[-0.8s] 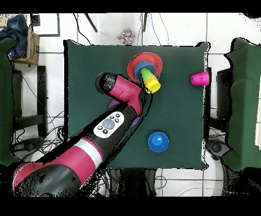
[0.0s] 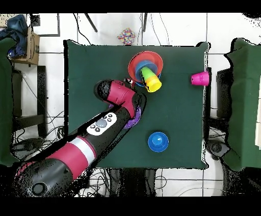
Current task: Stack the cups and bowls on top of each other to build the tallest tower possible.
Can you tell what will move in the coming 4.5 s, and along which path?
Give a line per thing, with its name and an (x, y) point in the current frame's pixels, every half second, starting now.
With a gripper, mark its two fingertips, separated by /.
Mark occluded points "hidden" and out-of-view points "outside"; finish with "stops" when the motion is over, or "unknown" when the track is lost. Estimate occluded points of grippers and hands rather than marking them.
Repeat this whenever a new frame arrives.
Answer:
gripper: (138, 85)/(136, 92) (139, 86)/(137, 93) (135, 85)/(133, 92) (133, 77)/(131, 85) (135, 70)/(133, 78) (142, 69)/(139, 76) (148, 74)/(145, 81) (144, 77)/(142, 84) (137, 80)/(135, 88) (138, 82)/(135, 89)

